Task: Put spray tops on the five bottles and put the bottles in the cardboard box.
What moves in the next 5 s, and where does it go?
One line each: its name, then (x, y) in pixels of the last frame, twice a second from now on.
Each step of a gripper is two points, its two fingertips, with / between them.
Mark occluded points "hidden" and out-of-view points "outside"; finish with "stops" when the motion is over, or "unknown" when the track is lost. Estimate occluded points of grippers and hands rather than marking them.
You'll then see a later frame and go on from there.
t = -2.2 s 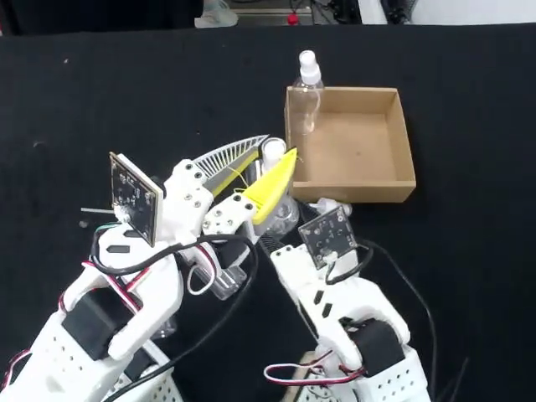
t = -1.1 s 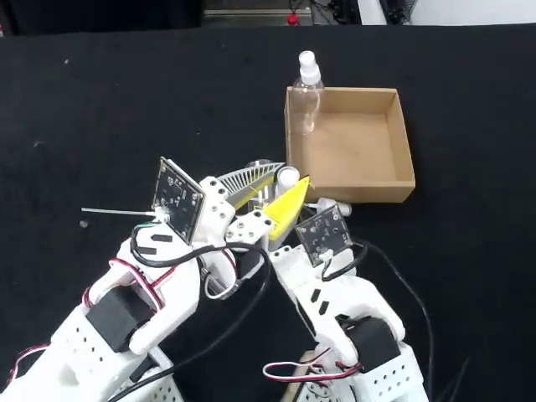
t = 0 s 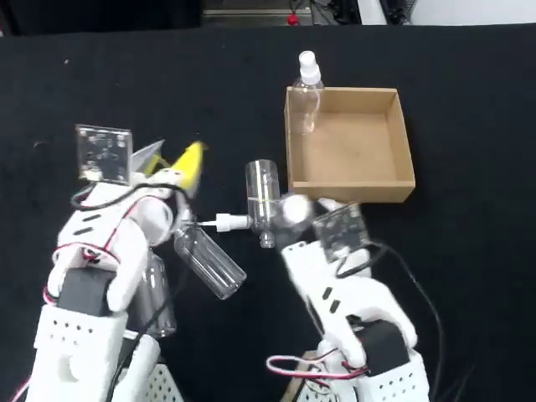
white spray top: (295, 209) (364, 168) (373, 100) (357, 79) (353, 76) stops
clear plastic bottle: (289, 220) (356, 174) (366, 119) (352, 107) (347, 107) stops
left gripper: (164, 140)/(201, 142) (146, 178)/(178, 176) (152, 188)/(181, 186) (152, 191)/(181, 189) stops
right gripper: (270, 224)/(308, 202) (333, 169)/(381, 163) (344, 114)/(386, 112) (336, 103)/(372, 103) (333, 105)/(367, 105) (333, 106)/(366, 107) (332, 108)/(366, 109) (331, 109)/(365, 111) (330, 109)/(363, 111) (329, 109)/(366, 111) (329, 109)/(370, 111)

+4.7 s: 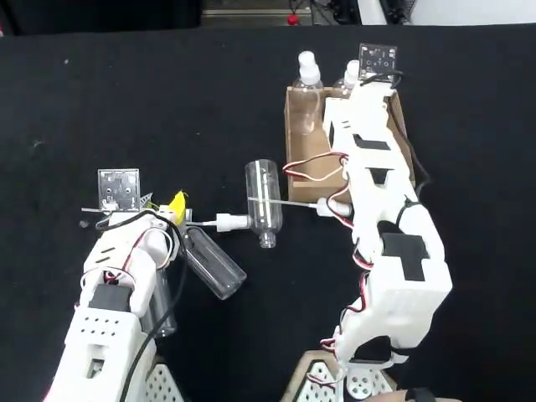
right gripper: (329, 109)/(368, 111) (328, 109)/(371, 111) (326, 111)/(371, 112) (325, 112)/(371, 112) (326, 109)/(372, 109) (327, 106)/(374, 106) (332, 106)/(377, 106) (336, 106)/(380, 106) (348, 112)/(385, 112) (374, 122)/(399, 123) (370, 131)/(386, 134)

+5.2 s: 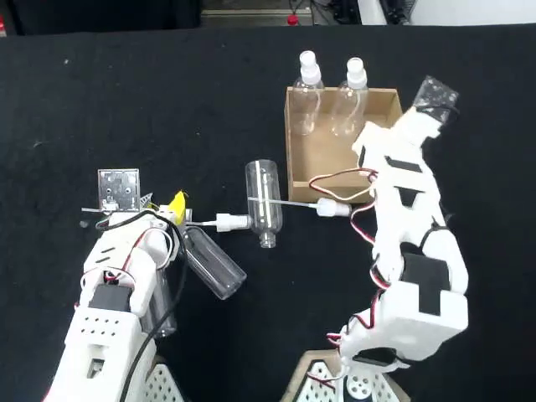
white spray top: (357, 73) (357, 73) (357, 73) (357, 73) (357, 73) (357, 73) (351, 69) (346, 66) (341, 63) stops
clear plastic bottle: (349, 109) (349, 109) (349, 109) (349, 109) (349, 109) (349, 109) (345, 106) (341, 105) (337, 104) stops
right gripper: (368, 134)/(380, 138) (367, 137)/(375, 140) (367, 136)/(375, 139) (367, 134)/(375, 137) (367, 130)/(375, 134) (358, 129)/(367, 133) (351, 126)/(359, 130) (346, 125)/(355, 129) (341, 125)/(350, 128) (345, 125)/(354, 128) (355, 125)/(365, 127)

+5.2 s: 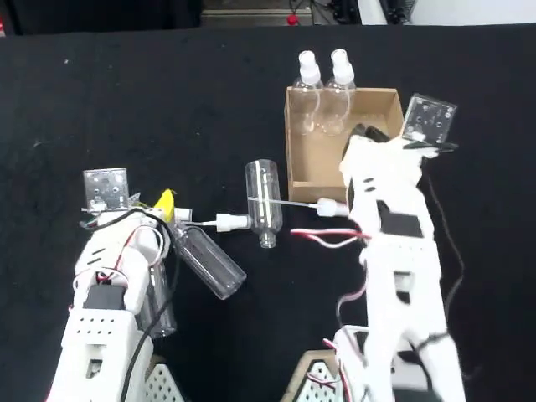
clear plastic bottle: (209, 260) (209, 260) (209, 260) (263, 258) (354, 256) (446, 254) hidden hidden hidden hidden hidden
left gripper: (140, 193)/(169, 189) (113, 193)/(141, 184) (86, 194)/(112, 179) stops
right gripper: (358, 125)/(369, 126) (279, 190)/(296, 183) (200, 256)/(223, 239) (244, 263)/(271, 245) (338, 259)/(368, 245) (431, 255)/(465, 245) (442, 248)/(476, 241) (454, 241)/(487, 237) (465, 234)/(498, 233) (462, 241)/(495, 233) (466, 236)/(497, 235)

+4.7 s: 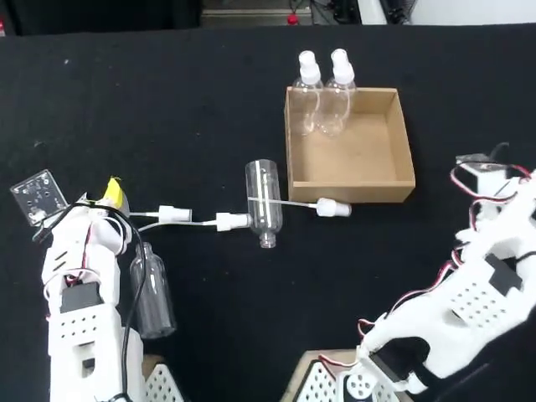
clear plastic bottle: hidden hidden (482, 234) (489, 234) (486, 239) (483, 240) (482, 240) (482, 240) (482, 240) hidden (468, 238)
right gripper: (462, 245)/(494, 234) (469, 229)/(499, 236) (462, 228)/(491, 238) (471, 224)/(499, 235) (462, 229)/(491, 241) (460, 235)/(489, 243) (459, 239)/(489, 241) (459, 238)/(489, 241) (460, 234)/(490, 241) (460, 234)/(491, 230) (452, 242)/(481, 223)

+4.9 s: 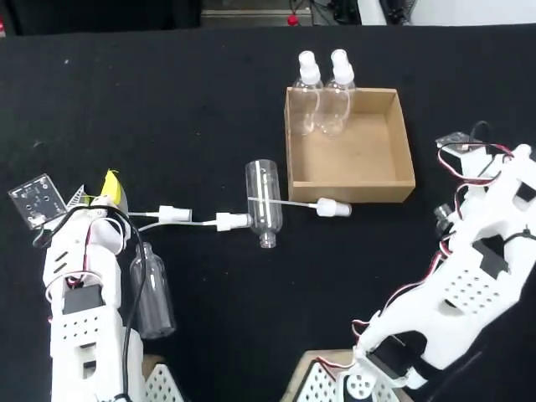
clear plastic bottle: (469, 238) (466, 236) (469, 234) (469, 234) (480, 215) (491, 195) (429, 200) (382, 199) (370, 209) (366, 211) (358, 219)
left gripper: (84, 185)/(110, 170) (84, 185)/(110, 170) (84, 185)/(110, 170) (84, 185)/(110, 170) (84, 185)/(110, 170) (84, 185)/(110, 170) (84, 185)/(110, 170) (122, 186)/(152, 180) (169, 209)/(195, 214) (192, 232)/(214, 245) (209, 226)/(228, 240)
right gripper: (452, 243)/(481, 223) (451, 239)/(481, 222) (450, 237)/(482, 226) (450, 235)/(482, 226) (464, 204)/(499, 203) (477, 172)/(516, 180) (412, 178)/(456, 183) (361, 197)/(406, 197) (348, 207)/(394, 205) (343, 209)/(389, 207) (338, 215)/(379, 214)

